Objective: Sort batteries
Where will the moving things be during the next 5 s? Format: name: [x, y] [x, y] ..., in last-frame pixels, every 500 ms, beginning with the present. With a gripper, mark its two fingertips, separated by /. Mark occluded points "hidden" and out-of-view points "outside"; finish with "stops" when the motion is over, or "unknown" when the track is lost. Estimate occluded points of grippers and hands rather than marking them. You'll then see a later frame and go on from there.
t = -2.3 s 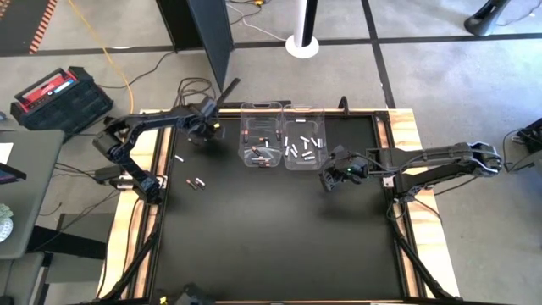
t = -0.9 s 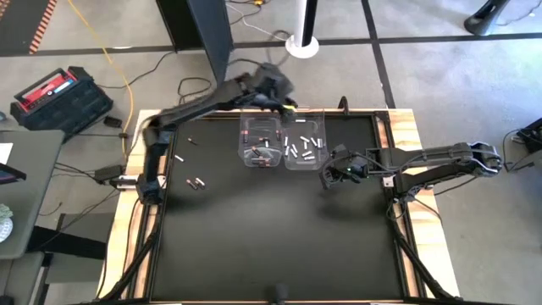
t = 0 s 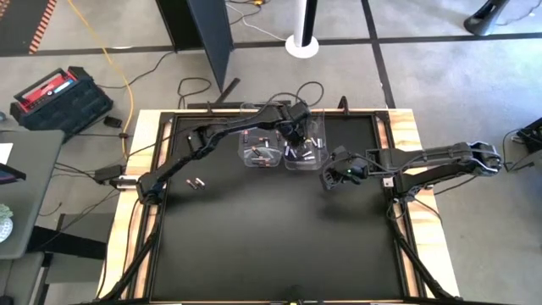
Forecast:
left gripper: [295, 149]/[296, 146] [296, 150]/[297, 147] [296, 150]/[298, 146] [297, 150]/[298, 145] [297, 150]/[299, 145] [296, 151]/[301, 144] [297, 149]/[301, 142] [289, 132]/[294, 126] [261, 119]/[267, 113] [223, 137]/[228, 131] [205, 148]/[210, 141]

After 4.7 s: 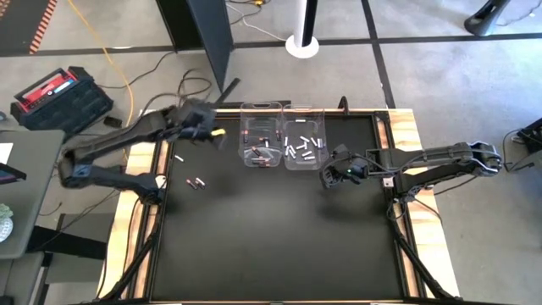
left gripper: [208, 145]/[213, 138] [203, 150]/[208, 143] [198, 154]/[204, 148] [193, 159]/[199, 153] [192, 147]/[200, 142] [191, 146]/[198, 141] [191, 145]/[197, 141] [190, 144]/[196, 140] [190, 143]/[194, 140] [188, 139]/[191, 136] [185, 135]/[189, 132]

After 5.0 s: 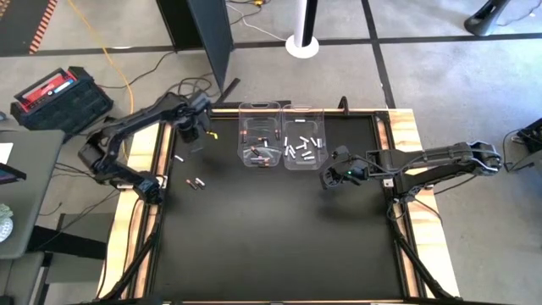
left gripper: [185, 135]/[189, 132] [195, 138]/[199, 135] [210, 127]/[213, 124] [222, 120]/[225, 117] [237, 127]/[241, 124] [254, 137]/[257, 135] [261, 143]/[265, 140] [262, 145]/[268, 141] [252, 135]/[258, 131] [243, 125]/[249, 121] [221, 134]/[228, 130]

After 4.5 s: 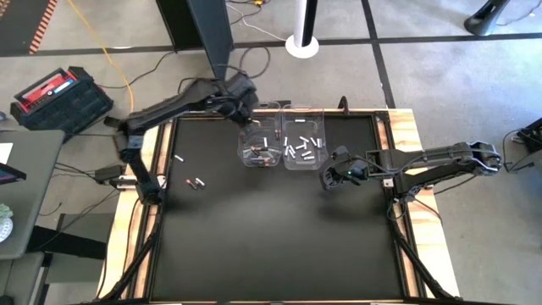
left gripper: [243, 125]/[249, 121] [221, 134]/[228, 130] [200, 142]/[207, 138] [183, 162]/[191, 158] [184, 164]/[191, 161] [180, 162]/[187, 158] [177, 161]/[184, 157] [176, 160]/[181, 157] [182, 160]/[185, 157] [192, 149]/[195, 146] [207, 131]/[210, 128]

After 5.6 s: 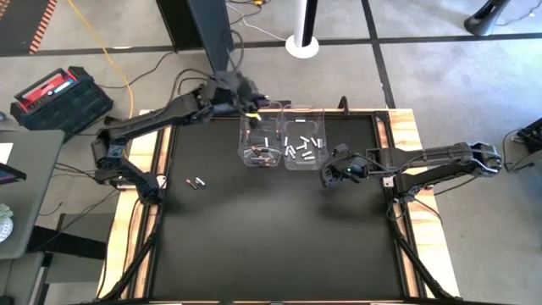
left gripper: [243, 117]/[246, 114] [290, 126]/[294, 124] [297, 141]/[299, 138] [299, 147]/[301, 144] [298, 147]/[301, 144] [298, 147]/[301, 143] [298, 146]/[302, 141] [298, 145]/[303, 139] [281, 128]/[287, 123] [235, 117]/[242, 113] [197, 131]/[204, 127]

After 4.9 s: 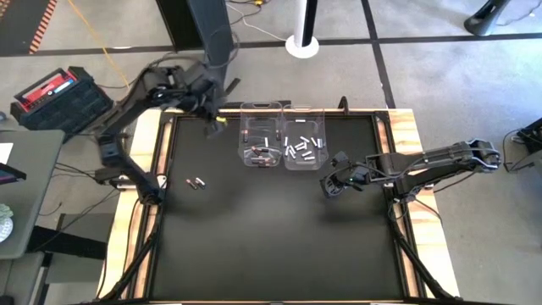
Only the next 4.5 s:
black and copper battery: [199, 185] [199, 185] [199, 185] [199, 185] [200, 185] hidden hidden hidden hidden [223, 164]
white battery: [200, 181] [200, 181] [200, 181] [200, 181] [201, 181] [203, 181] [207, 176] [214, 170] [223, 160] [233, 152]
left gripper: [202, 124]/[209, 119] [178, 163]/[185, 158] [180, 180]/[188, 175] [183, 182]/[191, 178] [187, 183]/[195, 180] [188, 185]/[196, 182] [189, 186]/[194, 183] [190, 185]/[193, 182] [193, 175]/[196, 173] [208, 141]/[212, 138]

